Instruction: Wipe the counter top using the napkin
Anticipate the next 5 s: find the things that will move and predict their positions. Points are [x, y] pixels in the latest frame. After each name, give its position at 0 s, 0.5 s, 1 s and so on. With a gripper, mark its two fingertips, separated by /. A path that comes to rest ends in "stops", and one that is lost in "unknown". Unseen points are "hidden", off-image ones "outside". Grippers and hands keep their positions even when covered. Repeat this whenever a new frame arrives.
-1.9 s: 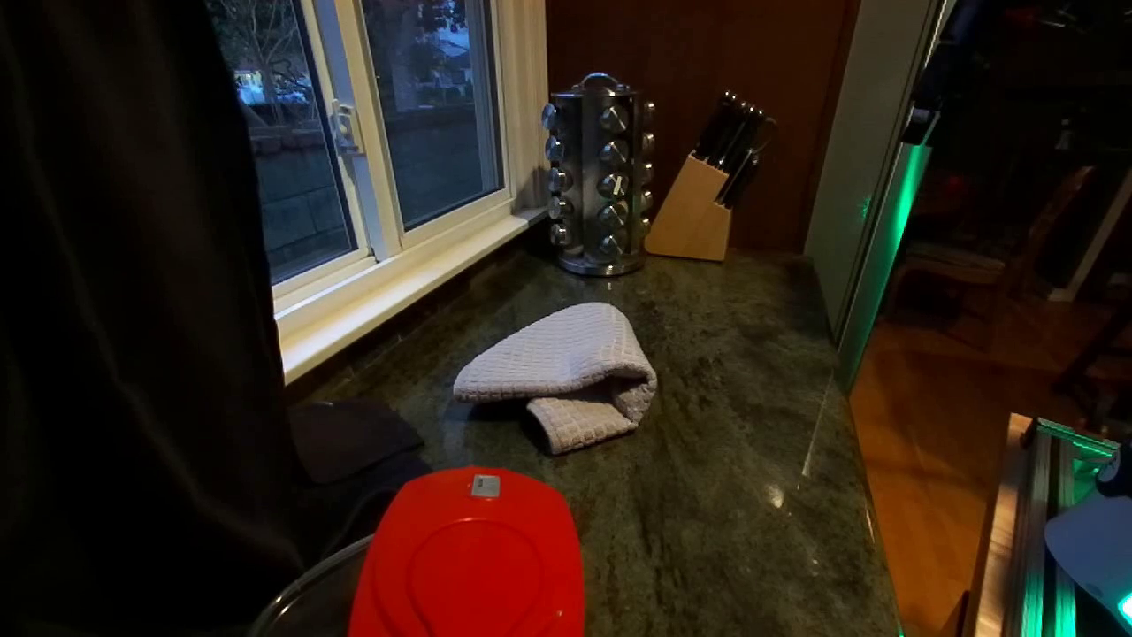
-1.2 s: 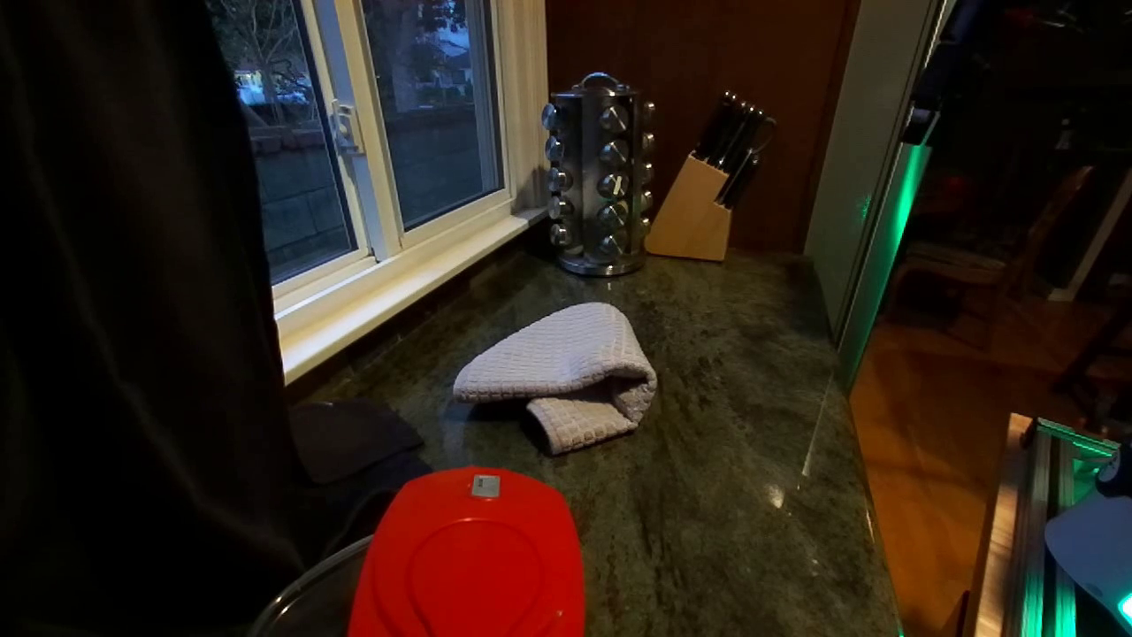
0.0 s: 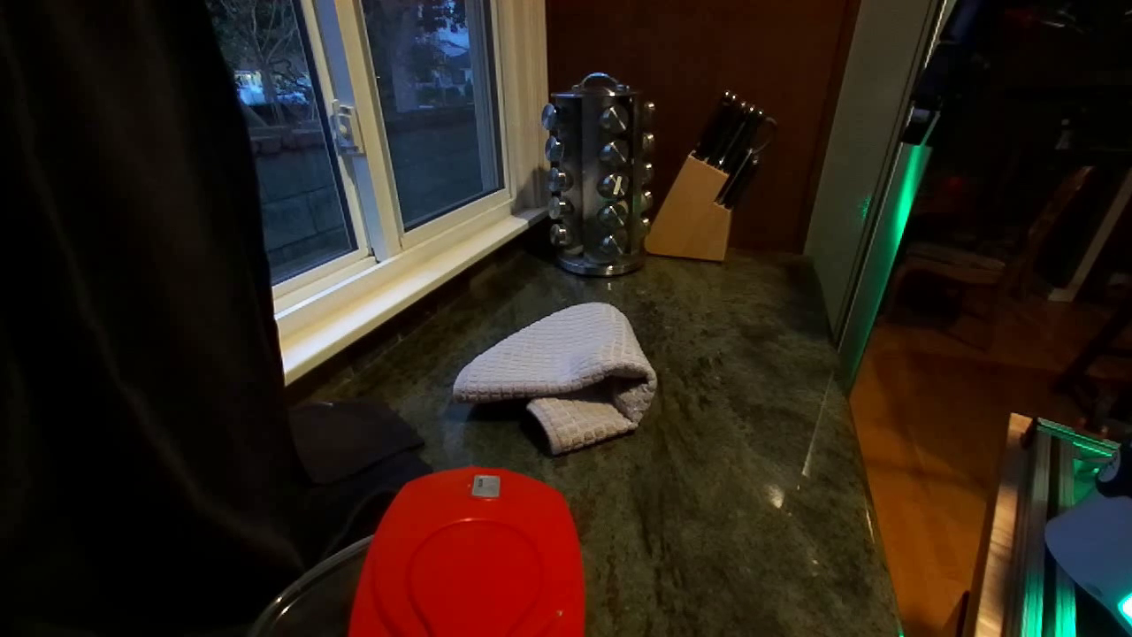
light grey waffle-weave napkin: [570, 373] [570, 373] [570, 373] [570, 373] [570, 373] [571, 375] [592, 372] [631, 363] [670, 353] [707, 333] [743, 311]
gripper: [933, 148]/[911, 146] [899, 176]/[890, 184] [832, 238]/[835, 261] [731, 272]/[727, 305] [651, 293]/[636, 325] [614, 319]/[594, 352] [616, 365]/[604, 391] [616, 377]/[614, 382] [694, 359]/[693, 362] [790, 309]/[787, 311] [813, 297]/[810, 299]

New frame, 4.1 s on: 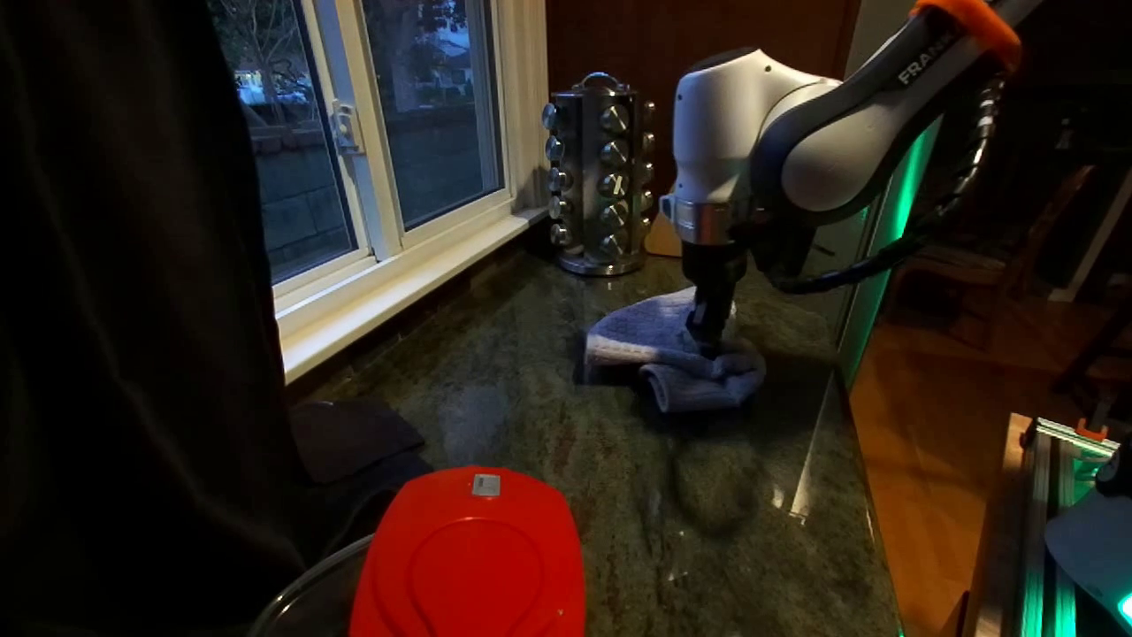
light grey waffle-weave napkin: [676, 352] [712, 330] [748, 308] [736, 291] [696, 286] [680, 294] [731, 294] [710, 281] [692, 287] [720, 289] [730, 280]
gripper: [709, 353]/[708, 357] [799, 303]/[796, 305] [812, 297]/[809, 299] [767, 296]/[764, 298] [721, 292]/[718, 294] [707, 308]/[705, 309] [768, 304]/[765, 306] [737, 288]/[735, 290] [712, 297]/[710, 298] [754, 300]/[752, 302] [760, 289]/[758, 291]

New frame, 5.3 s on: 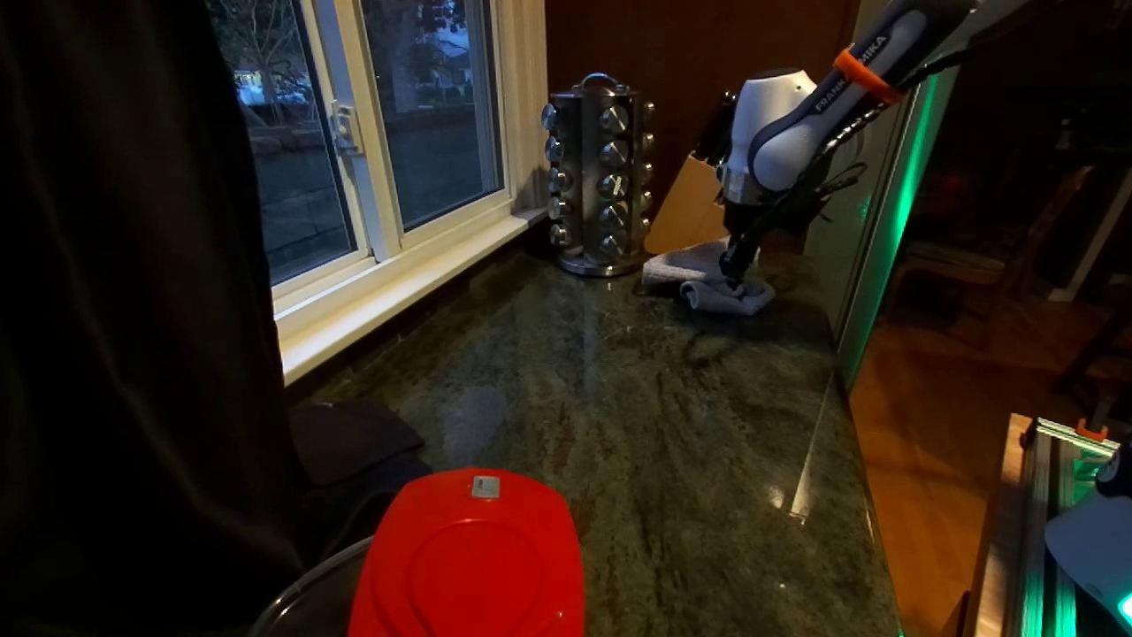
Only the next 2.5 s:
light grey waffle-weave napkin: [711, 278] [693, 302] [675, 326] [686, 397] [704, 490] [681, 512]
gripper: [735, 288]/[733, 290] [736, 299]/[735, 301] [708, 328]/[707, 330] [720, 397]/[721, 400] [751, 479]/[755, 483] [709, 481]/[737, 511]

